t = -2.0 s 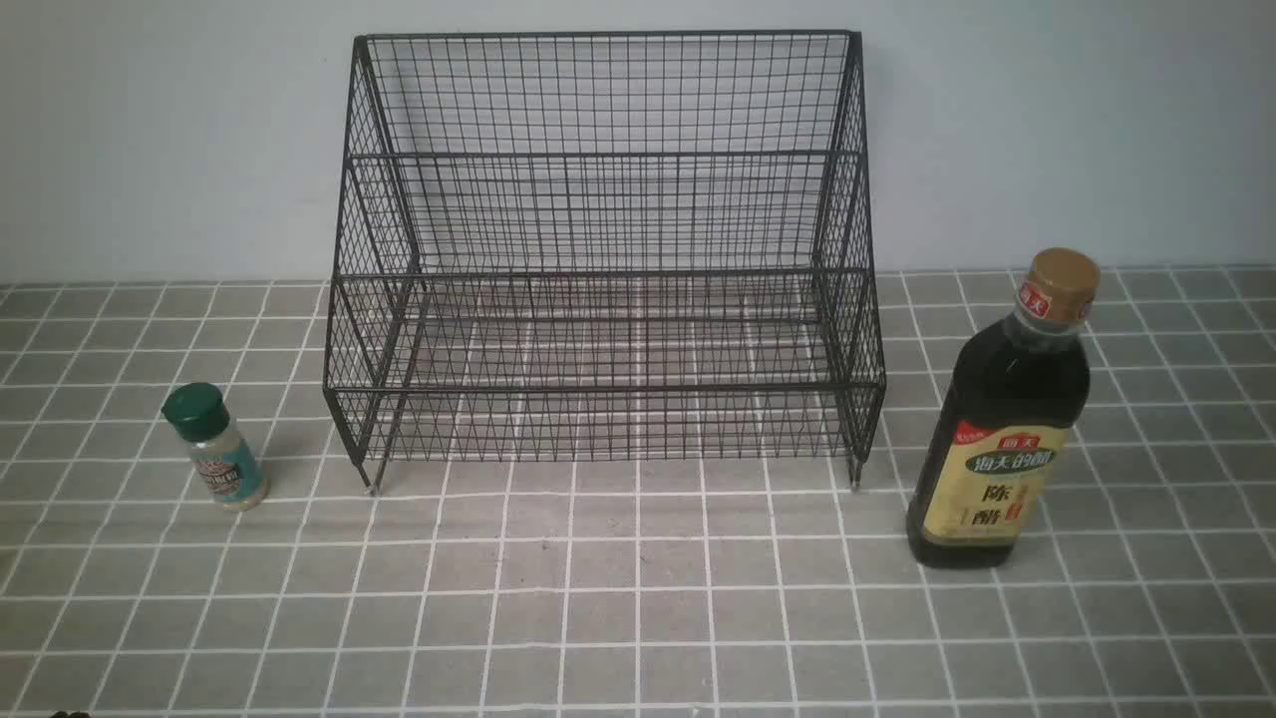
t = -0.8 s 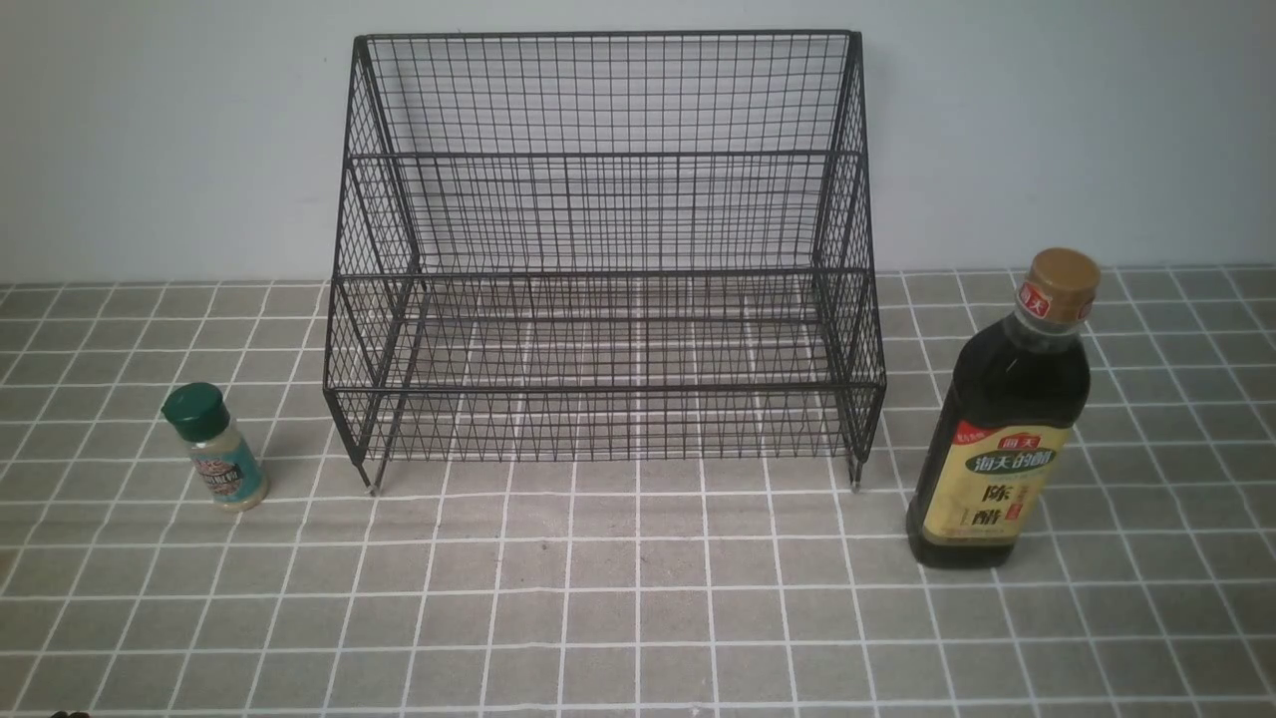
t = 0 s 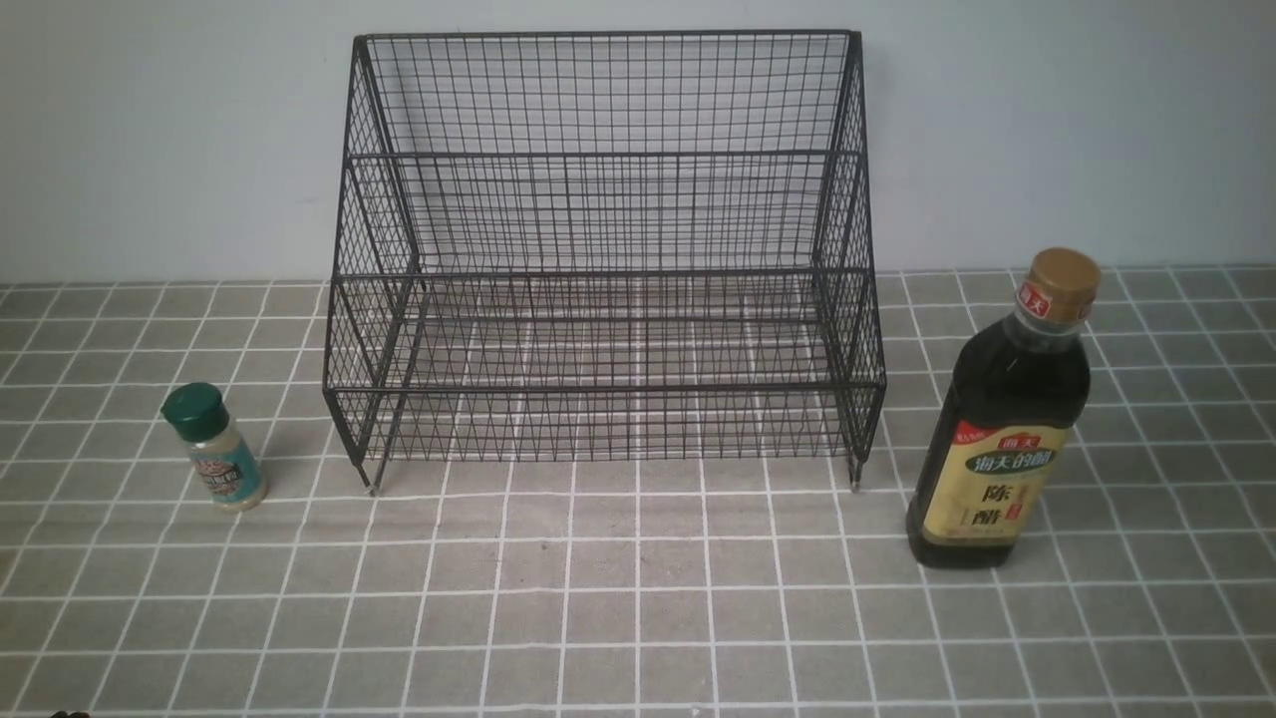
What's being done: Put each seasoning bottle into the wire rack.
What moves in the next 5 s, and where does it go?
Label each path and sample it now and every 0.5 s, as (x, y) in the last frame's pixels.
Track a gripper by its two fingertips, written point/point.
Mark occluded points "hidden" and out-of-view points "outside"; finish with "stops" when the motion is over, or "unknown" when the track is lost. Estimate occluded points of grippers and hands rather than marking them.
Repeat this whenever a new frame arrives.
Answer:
dark vinegar bottle: (1001, 423) (1001, 423) (1004, 427) (1006, 242) (920, 64) (856, 139) (792, 214) (780, 229) stops
robot's right gripper: outside (1042, 260)/(1146, 231) (997, 314)/(1055, 296) outside outside outside (750, 103)/(810, 86) outside outside outside outside

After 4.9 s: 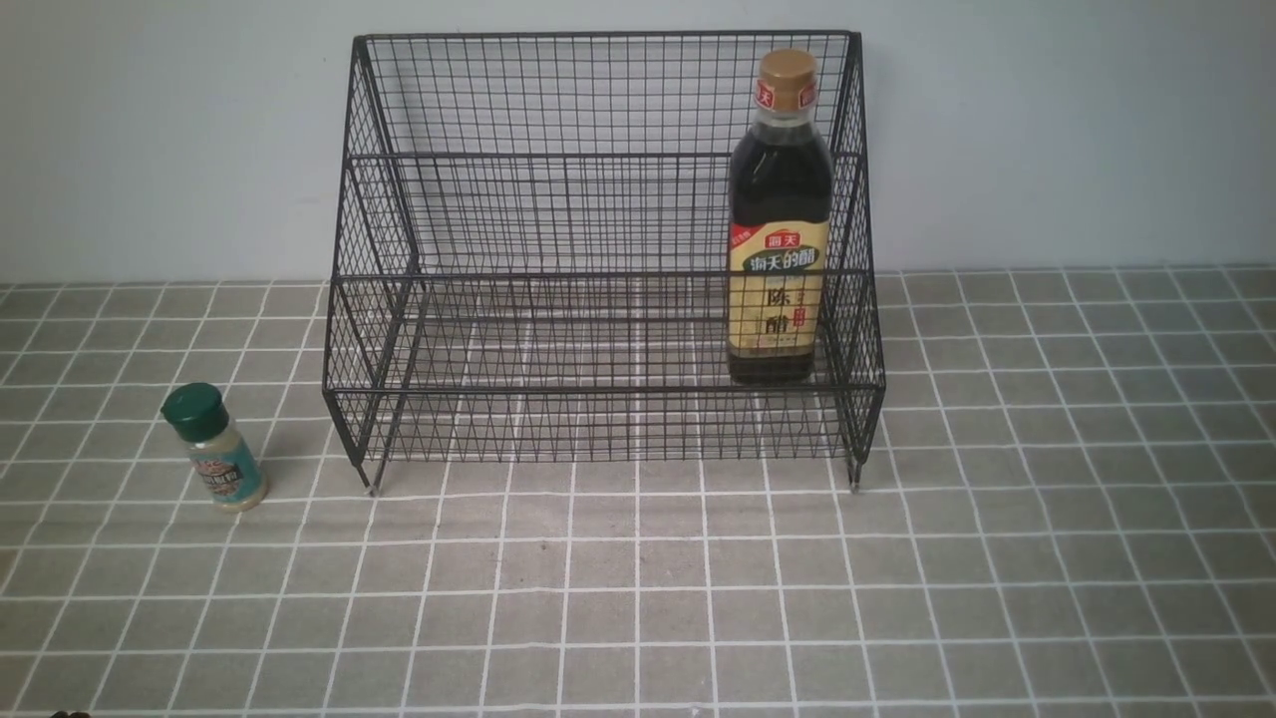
green-capped spice shaker: (215, 447) (215, 447) (215, 447) (215, 447) (215, 447) (215, 447) (215, 447) (214, 449) (210, 454) (206, 459) (162, 437)
robot's left gripper: outside outside outside outside outside outside (85, 506)/(85, 506) (125, 337)/(131, 336) (107, 309)/(208, 313) (156, 381)/(243, 385) (113, 376)/(169, 381)

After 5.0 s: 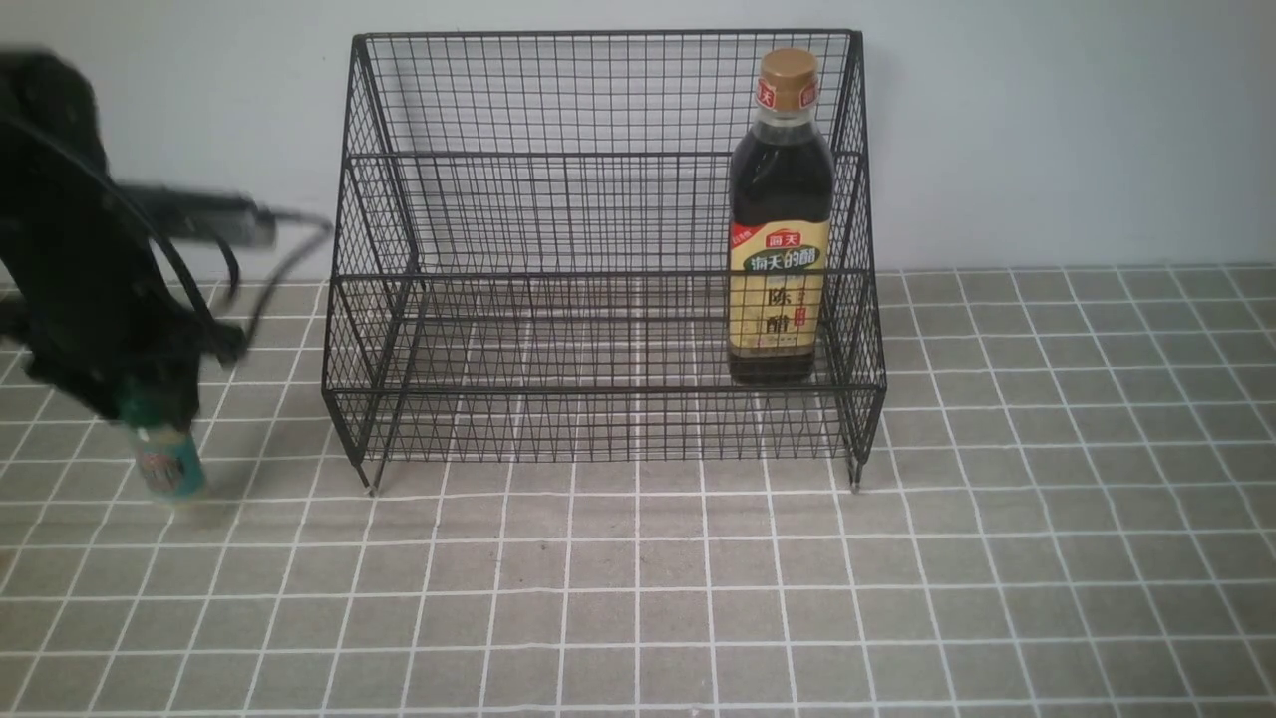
green-capped spice shaker: (162, 437) (289, 337) (381, 314) (399, 360) (411, 387) stops
robot's left gripper: (113, 376)/(169, 381) (133, 100)/(201, 107) (335, 236)/(391, 244) (379, 318)/(429, 327) (375, 307)/(450, 315) (290, 49)/(295, 49) outside outside outside outside outside

